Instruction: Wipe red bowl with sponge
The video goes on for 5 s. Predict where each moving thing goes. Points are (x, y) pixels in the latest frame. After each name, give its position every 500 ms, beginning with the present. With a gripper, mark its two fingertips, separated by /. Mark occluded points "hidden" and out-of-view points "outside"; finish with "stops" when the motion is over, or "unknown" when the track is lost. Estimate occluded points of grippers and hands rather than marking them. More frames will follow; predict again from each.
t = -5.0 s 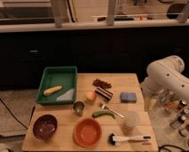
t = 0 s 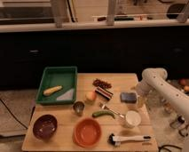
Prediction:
blue sponge: (128, 97) (128, 97) (128, 97) (128, 97) (129, 98) (129, 99) (129, 100) (130, 101) (130, 103) (130, 104) (131, 105)
robot's right gripper: (139, 108)/(132, 92) (139, 108)/(132, 92) (139, 108)/(132, 92) (140, 108)/(132, 93) (137, 108)/(129, 93) (132, 105)/(128, 97) (132, 100)/(131, 99) (133, 99)/(132, 98) (133, 98)/(132, 97) (134, 102)/(134, 101) (134, 106)/(133, 105)

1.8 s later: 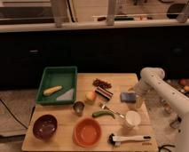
blue sponge: (128, 97) (129, 98) (129, 100) (129, 101) (130, 102) (130, 103) (130, 105) (128, 107) (123, 111) (118, 114) (113, 118)
robot's right gripper: (138, 108)/(130, 93) (134, 107)/(128, 95) (131, 102)/(130, 100) (133, 99)/(132, 98) (133, 98)/(133, 97) (135, 101)/(134, 100) (135, 105)/(134, 104) (132, 108)/(131, 107) (128, 111)/(127, 110) (124, 114)/(123, 113) (118, 118)/(117, 117)

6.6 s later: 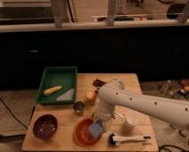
blue sponge: (97, 129) (96, 129) (95, 130) (95, 131) (94, 131) (94, 131) (89, 131) (83, 133) (81, 139) (86, 138) (85, 136)
robot's right gripper: (100, 128)/(99, 127) (98, 128)/(97, 127) (97, 129)/(96, 128) (97, 129)/(96, 128) (97, 129)/(96, 129) (99, 131)/(94, 129) (95, 129)/(93, 129) (84, 130)/(82, 130) (80, 139)/(79, 139) (89, 137)/(88, 137) (89, 129)/(87, 129)

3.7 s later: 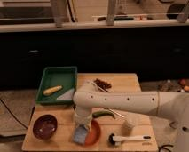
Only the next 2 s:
blue sponge: (81, 135) (82, 141) (89, 135) (83, 136) (76, 138)
robot's right gripper: (81, 133)/(80, 133) (83, 140)/(81, 140) (90, 133)/(88, 133) (85, 129)/(83, 128) (77, 136)/(76, 136)

